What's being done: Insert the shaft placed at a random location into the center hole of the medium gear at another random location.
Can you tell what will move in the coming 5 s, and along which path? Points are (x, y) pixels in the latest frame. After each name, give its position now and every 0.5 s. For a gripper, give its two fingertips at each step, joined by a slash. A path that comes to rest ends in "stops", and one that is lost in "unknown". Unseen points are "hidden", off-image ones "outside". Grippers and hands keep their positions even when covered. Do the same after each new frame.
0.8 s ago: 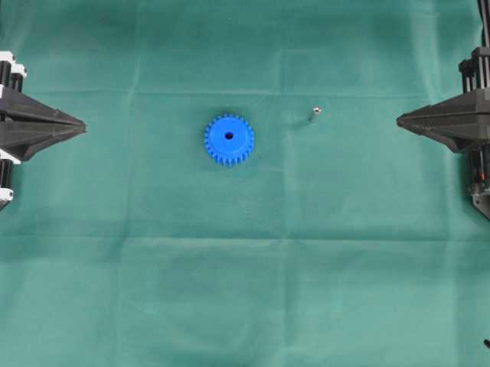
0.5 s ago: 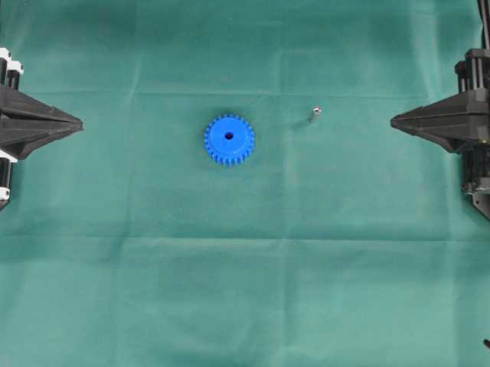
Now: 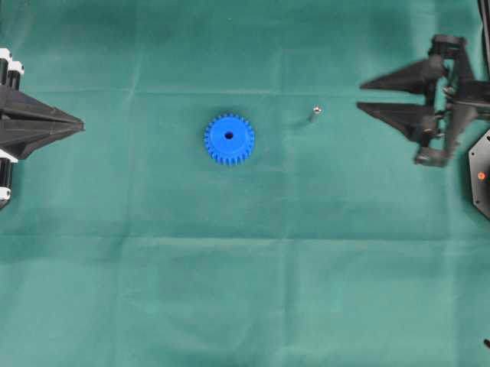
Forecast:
small metal shaft: (315, 115) (315, 115) (316, 114) (316, 113) (316, 112) (321, 98) (302, 102) (275, 111) (245, 120) (231, 125) (228, 129)
robot's right gripper: (350, 109)/(355, 78) (315, 115)/(326, 76) (309, 120)/(320, 84) (304, 118)/(314, 88) (308, 108)/(310, 102) (309, 96)/(311, 90) (314, 92)/(316, 85) (296, 99)/(297, 92) (230, 119)/(231, 112) (214, 121)/(215, 114) (216, 128)/(217, 121)

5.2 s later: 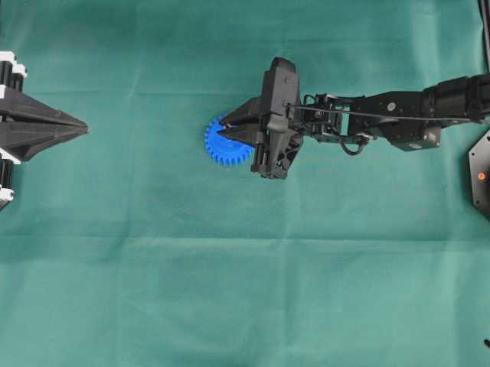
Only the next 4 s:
robot's right gripper: (216, 129)/(217, 123) (219, 134)/(220, 128) (218, 134)/(219, 128) (216, 150)/(222, 114) (214, 141)/(220, 103) (228, 134)/(234, 94) (276, 135)/(281, 94) (314, 138)/(319, 96) (315, 138)/(320, 96)

